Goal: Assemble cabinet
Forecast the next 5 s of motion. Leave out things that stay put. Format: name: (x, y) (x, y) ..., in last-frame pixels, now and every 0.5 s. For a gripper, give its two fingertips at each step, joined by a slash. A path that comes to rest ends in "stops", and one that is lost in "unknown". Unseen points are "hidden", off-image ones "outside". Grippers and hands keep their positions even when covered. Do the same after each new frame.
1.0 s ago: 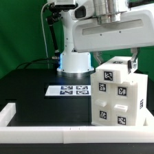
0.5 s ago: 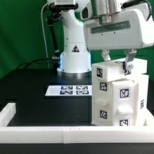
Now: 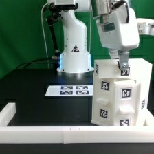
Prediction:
white cabinet top: (122, 68) (122, 68) (123, 67) (131, 67) (130, 69) (133, 69) stops
white cabinet body: (121, 101) (122, 100) (123, 100) (134, 101) (133, 101) (135, 101) stops
white cabinet door with handle: (125, 107) (123, 108) (121, 108) (117, 108) (114, 107) (116, 107) stops
gripper: (117, 66)/(124, 69) (121, 64)/(119, 68) (124, 63)/(118, 68) (133, 62)/(125, 67) (136, 62)/(127, 68) (138, 53)/(130, 56) (129, 55)/(140, 55) (124, 56)/(152, 54) (123, 58)/outside (123, 59)/outside (128, 64)/(149, 58)

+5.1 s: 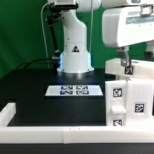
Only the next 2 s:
white cabinet door with handle: (116, 107) (114, 107) stops
gripper: (128, 65)/(147, 59) (124, 70)/(141, 64) (125, 69)/(139, 65) (122, 68)/(143, 66) (121, 67)/(145, 66)

